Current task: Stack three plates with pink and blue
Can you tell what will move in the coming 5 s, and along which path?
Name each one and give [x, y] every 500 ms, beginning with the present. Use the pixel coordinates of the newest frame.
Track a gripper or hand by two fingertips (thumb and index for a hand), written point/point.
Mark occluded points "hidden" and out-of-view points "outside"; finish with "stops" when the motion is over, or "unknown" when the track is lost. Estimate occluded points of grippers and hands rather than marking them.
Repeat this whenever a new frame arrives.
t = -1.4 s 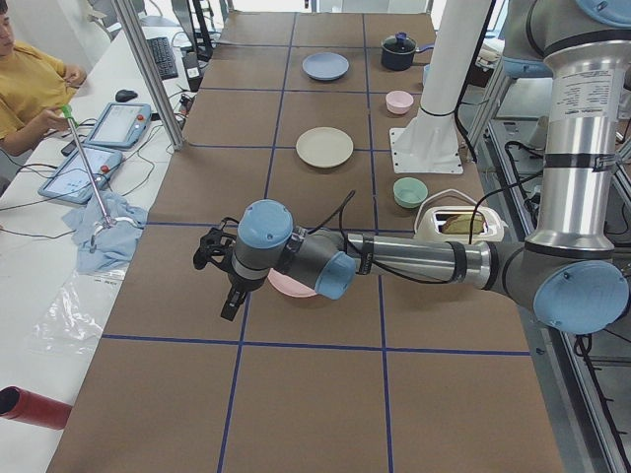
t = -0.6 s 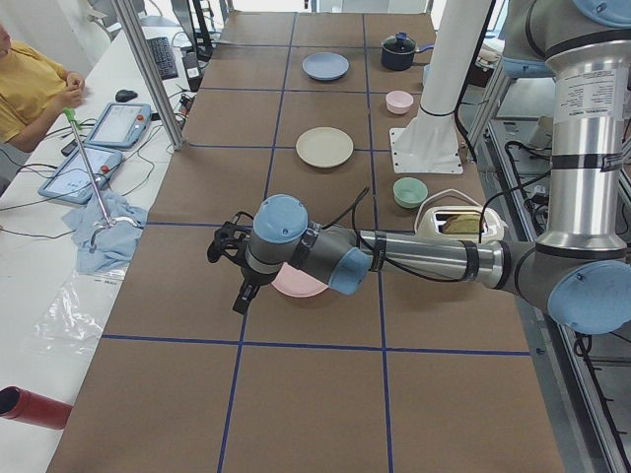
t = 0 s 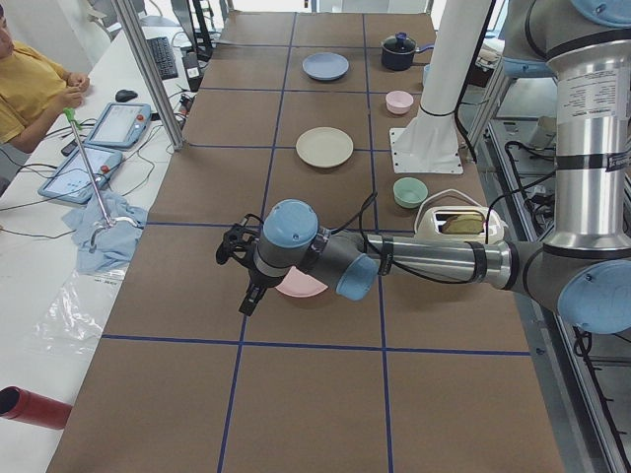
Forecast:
pink plate: [305, 266] [305, 266] [305, 266] [305, 266] [305, 266] [305, 266] [305, 266] [305, 260] [303, 229] [300, 176] [319, 145]
hand on the left: [76, 88]/[83, 93] [76, 87]/[84, 92] [77, 87]/[84, 92] [76, 87]/[84, 92] [76, 88]/[83, 92] [76, 88]/[83, 92] [76, 88]/[83, 93] [77, 88]/[83, 94] [64, 78]/[69, 81] [39, 59]/[42, 56] [17, 44]/[16, 39]
robot's left gripper: [247, 307]/[264, 276] [247, 305]/[264, 274] [250, 303]/[268, 273] [266, 296]/[279, 267] [277, 309]/[288, 281] [285, 309]/[295, 282] [289, 307]/[298, 284] [293, 296]/[294, 294] [293, 259]/[293, 258] [294, 200]/[294, 198] [320, 163]/[320, 162]
robot's right gripper: [306, 8]/[306, 0] [305, 6]/outside [304, 6]/outside [307, 8]/[305, 1] [308, 14]/[306, 8] [309, 18]/[306, 12] [310, 20]/[307, 14] [310, 21]/[307, 15] [308, 27]/[305, 22] [305, 33]/[302, 27] [304, 33]/[302, 28]

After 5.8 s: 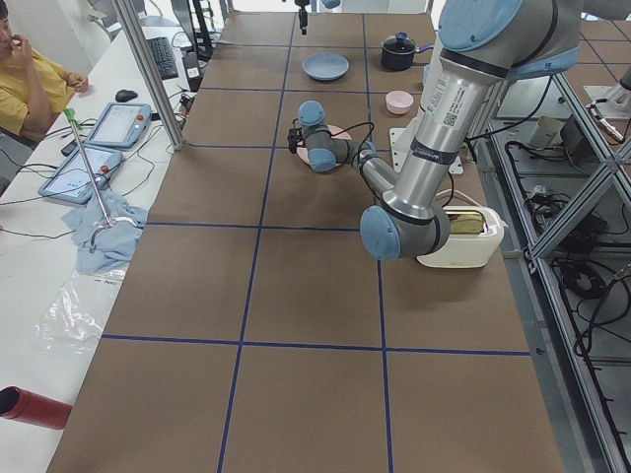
blue plate: [325, 66] [325, 66] [325, 66] [325, 66] [325, 67] [320, 70] [312, 76] [315, 96] [325, 123] [329, 140] [327, 142]
hand on the left: [15, 42]/[12, 36] [40, 55]/[45, 57] [63, 68]/[76, 76] [68, 75]/[79, 83] [73, 83]/[82, 89] stops
robot's left gripper: [323, 163]/[323, 155] [316, 164]/[316, 143] [313, 163]/[313, 141] [313, 162]/[313, 140] [313, 162]/[313, 140] [313, 161]/[313, 139] [312, 161]/[312, 139] [301, 162]/[301, 139] [285, 167]/[285, 143] stops
robot's right gripper: [305, 34]/[303, 29] [310, 47]/[308, 40] [321, 52]/[319, 44] [322, 58]/[321, 53] [321, 60]/[321, 58] [320, 58]/[320, 57] [314, 60]/[314, 59] [316, 92]/[317, 92] [331, 121]/[331, 121] [334, 125]/[334, 125] [329, 122]/[329, 122]

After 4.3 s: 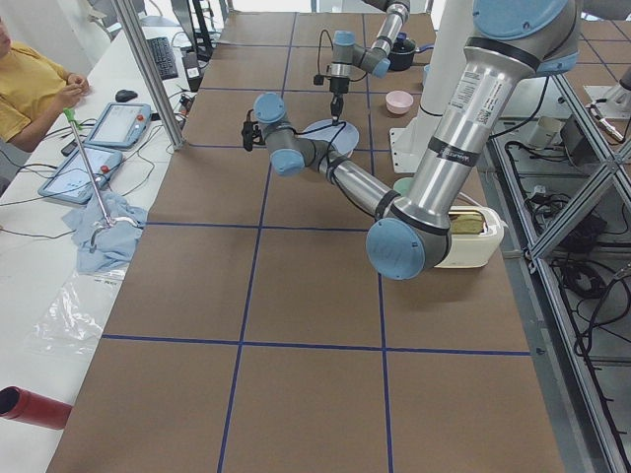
robot's left gripper: [283, 167]/[283, 142] [283, 167]/[283, 142] [283, 167]/[283, 143] [280, 177]/[282, 153] [265, 218]/[273, 193] [242, 273]/[259, 247] [230, 305]/[249, 277] [225, 315]/[243, 283] [223, 311]/[240, 279] [227, 302]/[244, 271] [229, 300]/[247, 269]
robot's right gripper: [335, 125]/[335, 125] [331, 123]/[331, 123] [326, 121]/[328, 121] [315, 98]/[321, 95] [303, 68]/[306, 62] [294, 35]/[293, 27] [299, 14]/[298, 6] [302, 12]/[301, 5] [302, 11]/[301, 4] [303, 12]/[301, 6] [311, 11]/[308, 5]

